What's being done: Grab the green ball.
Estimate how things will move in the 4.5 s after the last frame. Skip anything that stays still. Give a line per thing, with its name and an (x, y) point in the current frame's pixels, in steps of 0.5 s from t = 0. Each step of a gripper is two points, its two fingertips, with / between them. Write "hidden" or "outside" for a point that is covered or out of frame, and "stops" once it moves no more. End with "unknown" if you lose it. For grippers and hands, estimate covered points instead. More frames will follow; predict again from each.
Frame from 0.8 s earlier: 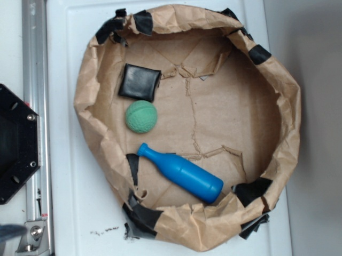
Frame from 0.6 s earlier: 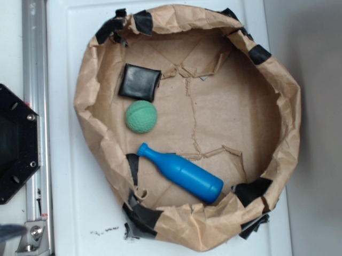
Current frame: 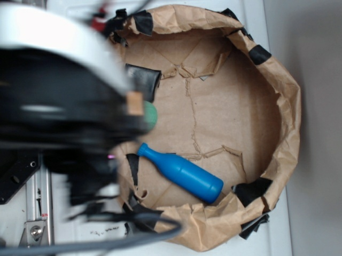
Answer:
black robot gripper: (136, 109)/(56, 109) (156, 106)/(90, 104) (169, 104)/(110, 98) (172, 102)/(112, 88) (172, 102)/(118, 82) (165, 113)/(122, 95) (158, 124)/(126, 108) (195, 114)/(159, 102) (231, 105)/(193, 96) (268, 95)/(226, 89)

